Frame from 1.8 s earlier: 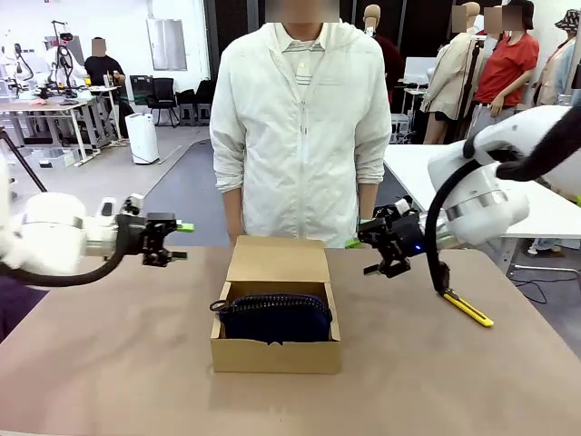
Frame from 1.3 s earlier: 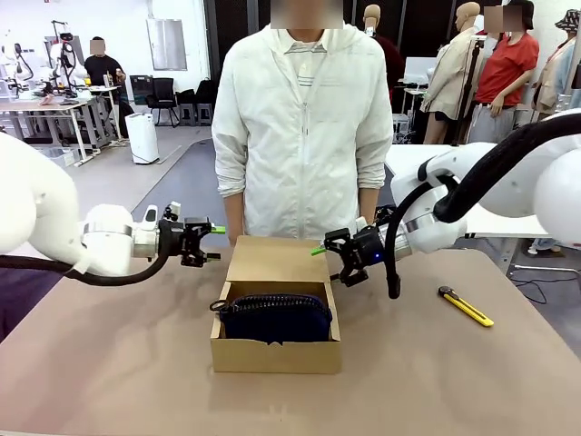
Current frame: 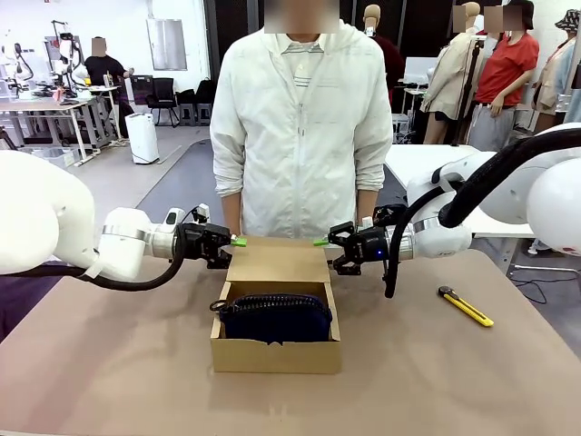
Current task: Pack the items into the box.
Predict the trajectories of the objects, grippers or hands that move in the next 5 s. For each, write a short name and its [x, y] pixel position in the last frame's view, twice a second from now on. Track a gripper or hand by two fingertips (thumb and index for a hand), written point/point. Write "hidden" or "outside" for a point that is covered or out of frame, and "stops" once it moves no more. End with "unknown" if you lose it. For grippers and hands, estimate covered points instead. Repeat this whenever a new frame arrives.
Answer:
brown cardboard box with hinged lid: [276, 306] [276, 298] [276, 290] [276, 286] [276, 286] [276, 297] [276, 314] [276, 322] [276, 325] stops
robot's left gripper: [246, 244]/[246, 260] [245, 241]/[247, 255] [243, 229]/[247, 240] [242, 232]/[246, 243] [242, 234]/[247, 243] [238, 259]/[246, 256] [237, 284]/[246, 271] [229, 290]/[242, 270] [190, 280]/[199, 256] [230, 249]/[233, 221] [252, 311]/[262, 281]
robot's right gripper: [320, 264]/[316, 242] [316, 260]/[313, 240] [323, 239]/[319, 221] [324, 242]/[320, 224] [319, 243]/[317, 226] [316, 253]/[315, 243] [312, 270]/[314, 271] [318, 275]/[323, 282] [359, 268]/[363, 277] [321, 248]/[320, 259] [301, 287]/[304, 310]

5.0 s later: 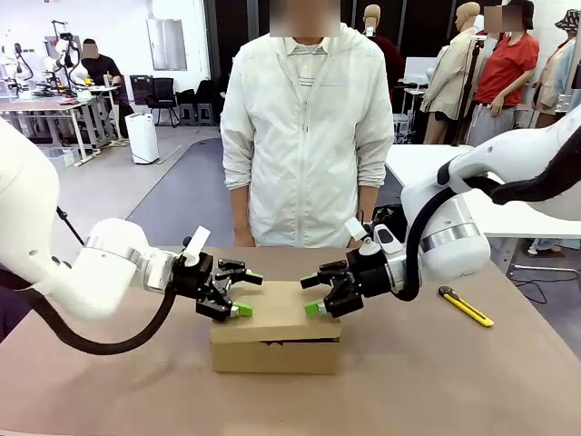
hand on the left: [255, 260]/[248, 272] [259, 259]/[251, 271] [262, 257]/[255, 269] [264, 255]/[256, 266] [265, 252]/[257, 264] [261, 232]/[255, 239] [229, 302]/[208, 315] [227, 319]/[214, 338] [228, 326]/[212, 340] [223, 328]/[209, 336] [221, 331]/[216, 335]
hand on the right: [348, 261]/[355, 272] [351, 260]/[359, 272] [356, 259]/[363, 271] [355, 257]/[362, 269] [355, 255]/[361, 267] [323, 235]/[329, 243] [317, 314]/[322, 337] [320, 324]/[322, 338] [321, 326]/[324, 338] [327, 330]/[336, 338] [332, 340]/[339, 349]
robot's left gripper: [252, 311]/[262, 281] [248, 319]/[259, 291] [241, 306]/[253, 278] [205, 248]/[216, 227] [126, 240]/[151, 250] [83, 246]/[98, 272] [91, 244]/[108, 267] stops
robot's right gripper: [301, 287]/[304, 310] [302, 302]/[302, 326] [304, 297]/[304, 318] [336, 260]/[336, 259] [406, 256]/[406, 227] [453, 262]/[457, 228] [444, 258]/[448, 223] stops

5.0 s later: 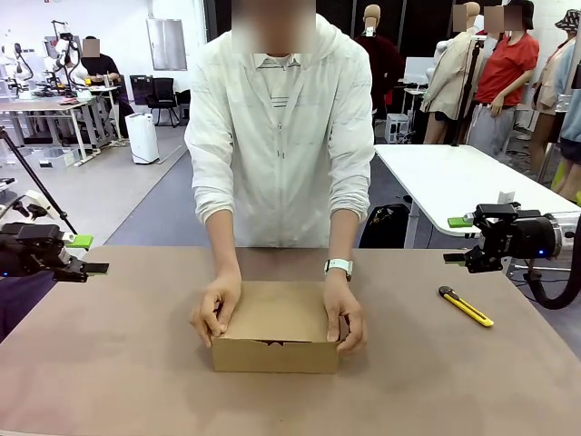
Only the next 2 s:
hand on the left: [221, 331]/[216, 335] [222, 309]/[215, 322] [224, 292]/[217, 306] [227, 277]/[220, 289] [230, 262]/[223, 272]
hand on the right: [332, 340]/[339, 349] [340, 321]/[348, 347] [341, 302]/[348, 326] [340, 283]/[347, 301] [339, 264]/[345, 275]

